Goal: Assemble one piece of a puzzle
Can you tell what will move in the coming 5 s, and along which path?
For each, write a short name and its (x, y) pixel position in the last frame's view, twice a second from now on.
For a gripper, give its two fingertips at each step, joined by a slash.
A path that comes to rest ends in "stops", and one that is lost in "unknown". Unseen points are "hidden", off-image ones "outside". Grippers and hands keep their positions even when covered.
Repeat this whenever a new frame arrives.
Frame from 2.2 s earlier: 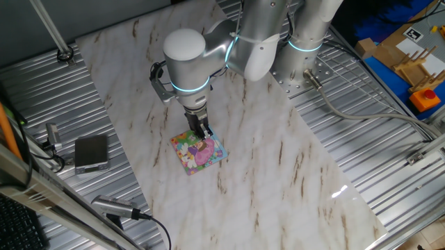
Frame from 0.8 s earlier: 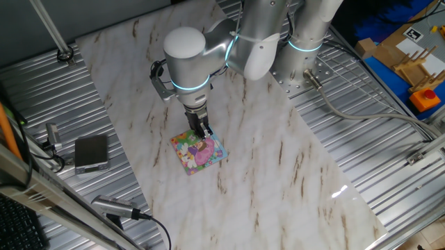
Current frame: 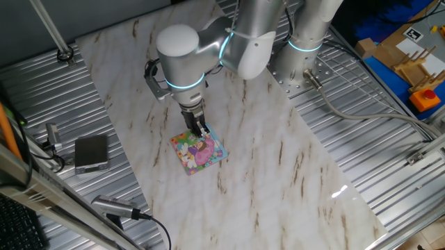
gripper: (200, 138)/(200, 138) (196, 134)/(196, 134) (193, 133)/(193, 133) stops

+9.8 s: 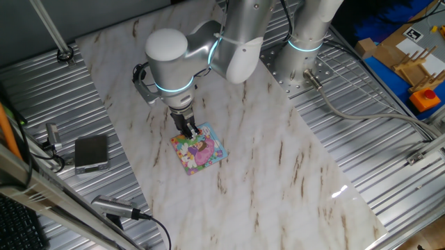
gripper: (188, 139)/(188, 139) (188, 139)/(188, 139) (188, 139)/(188, 139) (188, 139)/(188, 139) (192, 137)/(192, 137) (194, 137)/(194, 137) stops

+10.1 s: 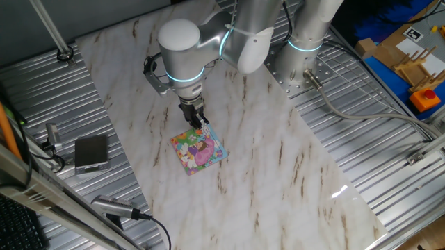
gripper: (196, 130)/(196, 130) (196, 130)/(196, 130) (197, 130)/(197, 130) (197, 132)/(197, 132) (199, 134)/(199, 134) (199, 134)/(199, 134) (192, 135)/(192, 135) (188, 138)/(188, 138) (192, 152)/(192, 152) (193, 154)/(193, 154) (199, 159)/(199, 159)

